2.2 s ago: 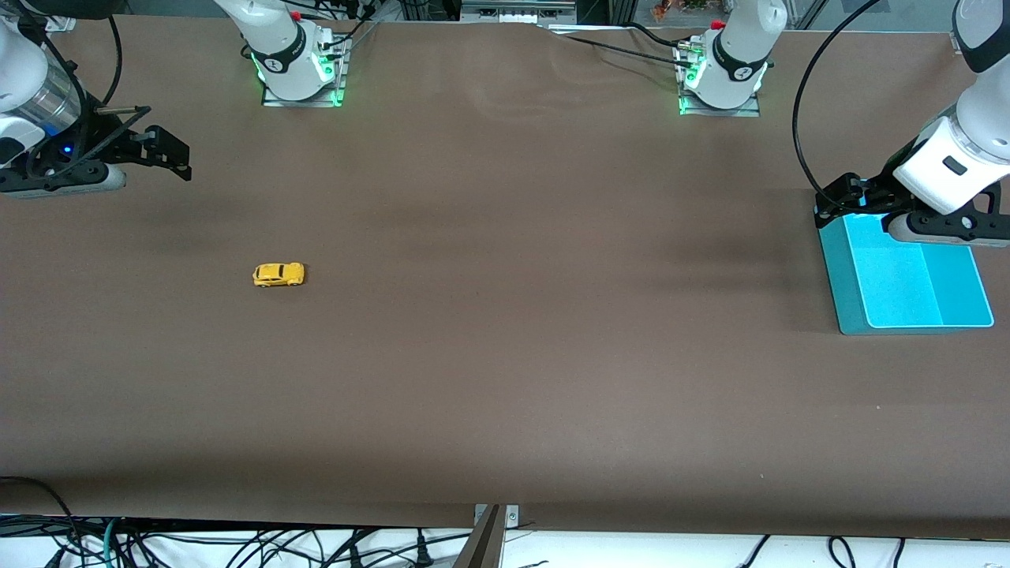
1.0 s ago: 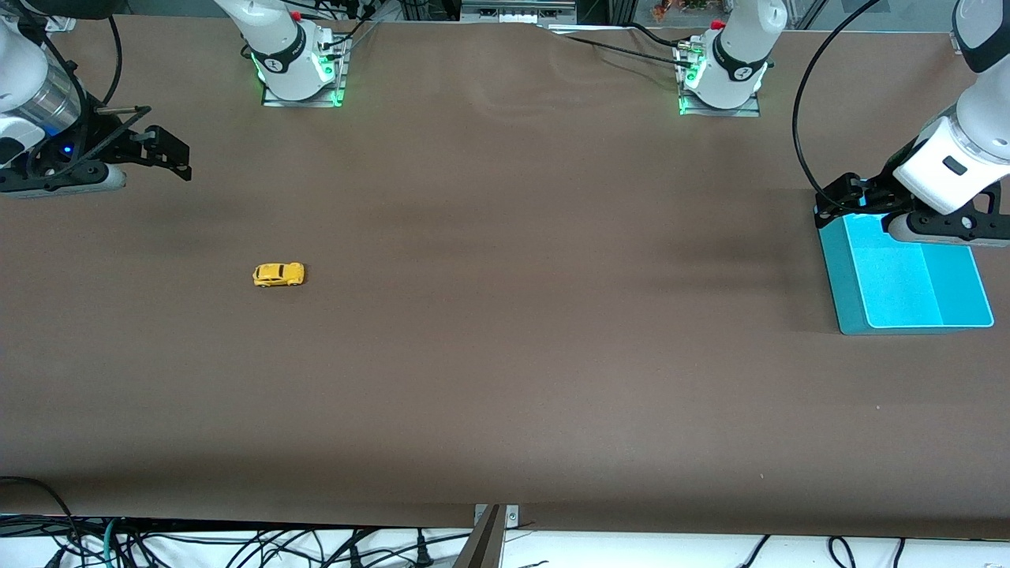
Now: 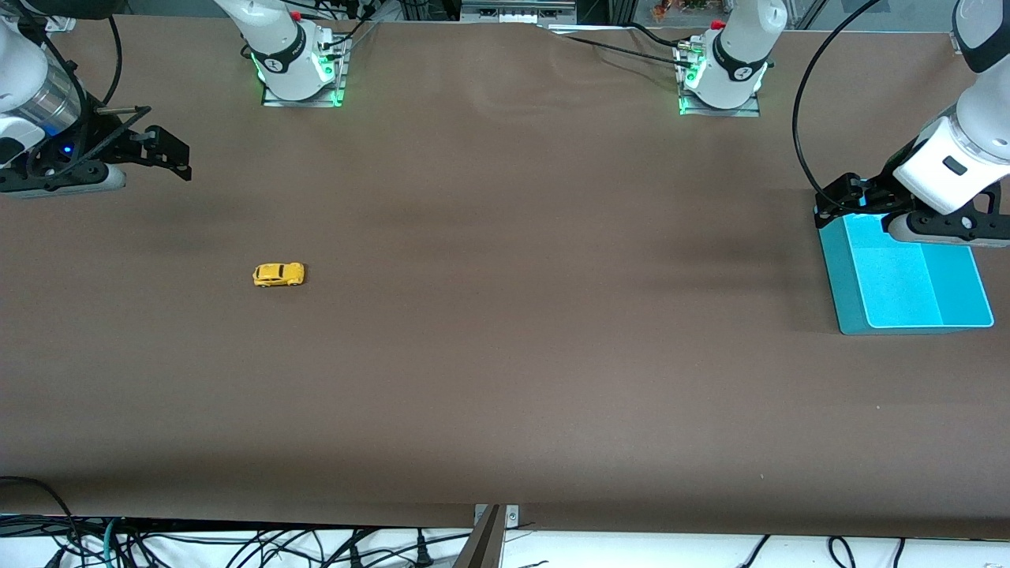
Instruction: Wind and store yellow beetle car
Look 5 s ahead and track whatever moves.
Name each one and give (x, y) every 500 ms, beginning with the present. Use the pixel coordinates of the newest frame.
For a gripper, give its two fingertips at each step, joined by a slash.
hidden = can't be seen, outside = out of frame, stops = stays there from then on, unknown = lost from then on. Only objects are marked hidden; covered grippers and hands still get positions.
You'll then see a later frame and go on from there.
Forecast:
yellow beetle toy car: (279, 275) (279, 275) (279, 275) (279, 275) (279, 275) (280, 275) (280, 275) (281, 275) (281, 275) (316, 276) (323, 275)
robot's right gripper: (127, 181)/(186, 176) (133, 184)/(191, 178) (151, 200)/(207, 194) (185, 227)/(234, 212) (215, 243)/(250, 210) (248, 267)/(264, 229) (267, 284)/(278, 247) (268, 281)/(276, 255) (270, 280)/(275, 264) (306, 282)/(310, 266) (314, 281)/(317, 265)

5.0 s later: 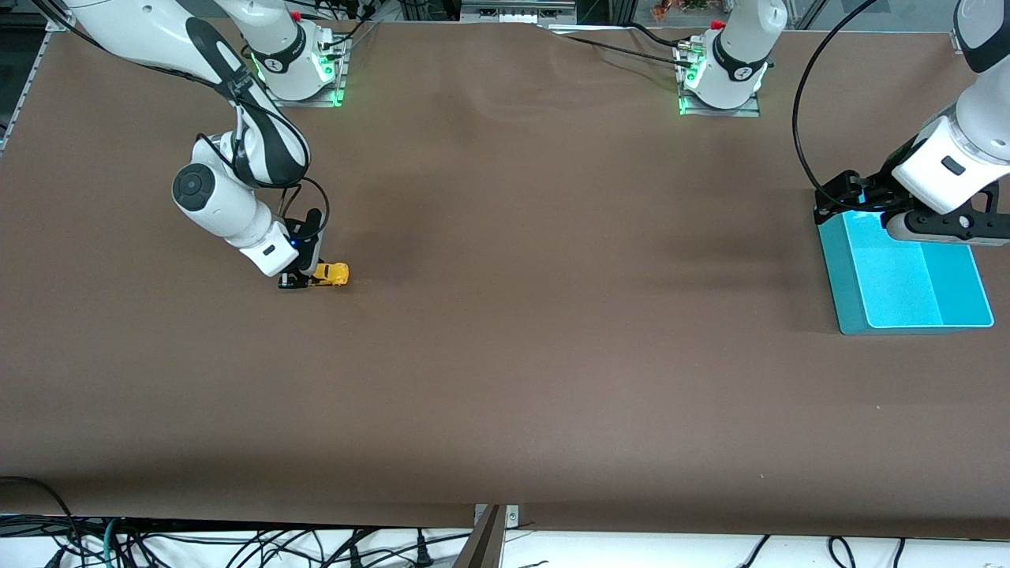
yellow beetle toy car: (324, 275) (290, 279) (256, 282) (257, 281) (322, 281) (484, 281) (644, 281) (759, 279) (800, 279) stops
robot's left gripper: (820, 217)/(880, 221) (820, 217)/(880, 221) (820, 217)/(880, 221) (820, 217)/(880, 221) (818, 217)/(878, 221) (818, 216)/(878, 220) (816, 210)/(875, 214) (819, 206)/(878, 218) (813, 201)/(861, 232) (798, 206)/(827, 248) (784, 226)/(799, 267)
robot's right gripper: (314, 281)/(317, 265) (287, 285)/(289, 269) (239, 288)/(243, 272) (235, 289)/(240, 270) (236, 305)/(243, 264) (205, 302)/(220, 256) (149, 257)/(185, 213) (114, 227)/(171, 201) (99, 210)/(160, 195) (100, 205)/(160, 193) (92, 204)/(151, 193)

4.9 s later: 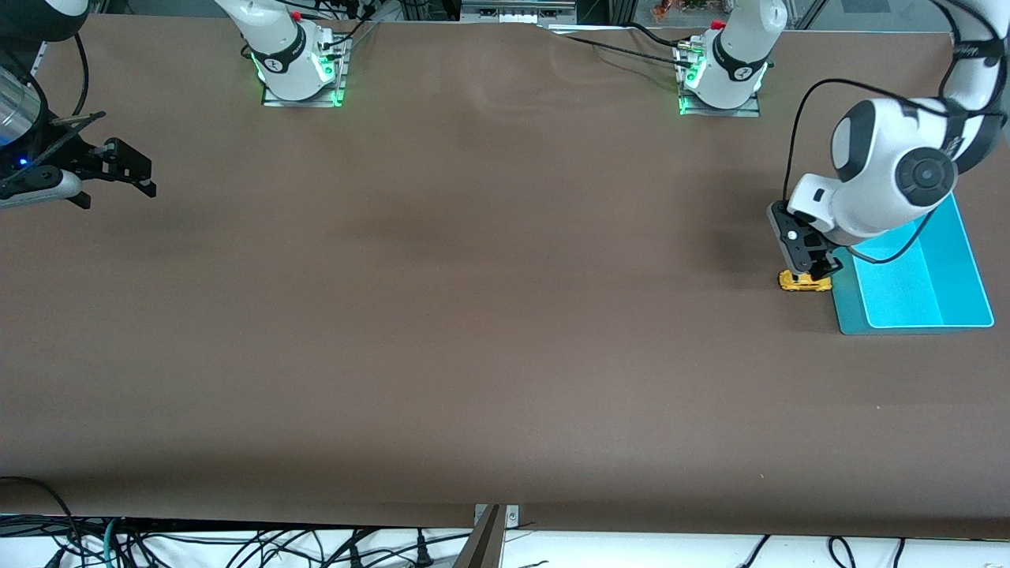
yellow beetle toy car: (805, 279) (805, 279) (805, 279) (804, 279) (804, 278) (818, 271) (840, 262) (863, 252) (873, 248) stops
robot's left gripper: (784, 226)/(800, 267) (805, 247)/(811, 286) (806, 258)/(810, 296) (812, 265)/(814, 291) (805, 272)/(806, 291) (868, 252)/(869, 275) (908, 226)/(907, 248) (889, 235)/(888, 263) (931, 211)/(930, 255) (909, 204)/(923, 249) (838, 220)/(871, 257)
robot's right gripper: (92, 204)/(151, 193) (97, 203)/(155, 194) (126, 204)/(181, 198) (139, 202)/(194, 197) stops

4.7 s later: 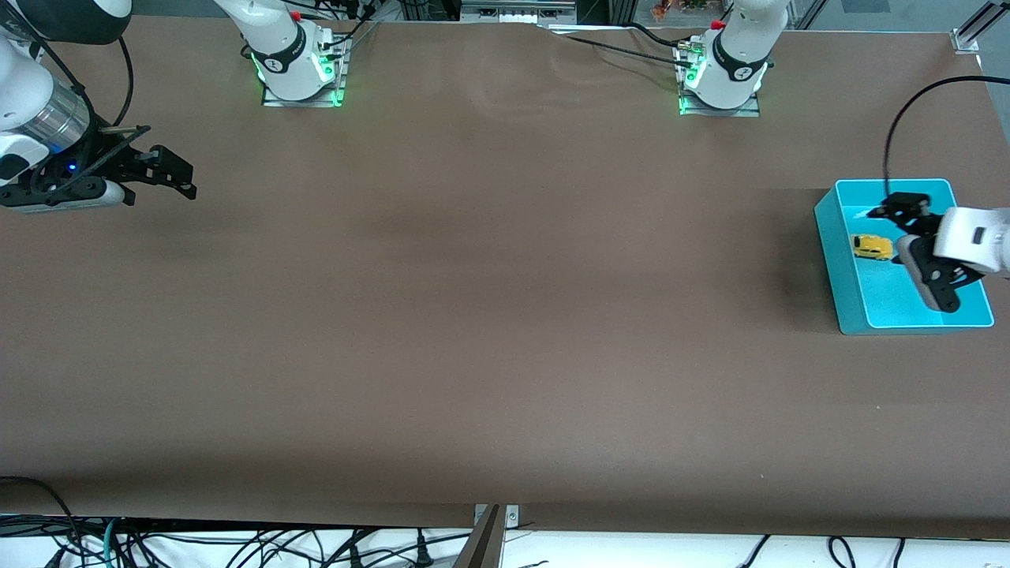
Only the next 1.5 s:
robot's left gripper: (873, 213)/(896, 255) (820, 219)/(863, 250) (826, 212)/(890, 220) (815, 206)/(876, 204)

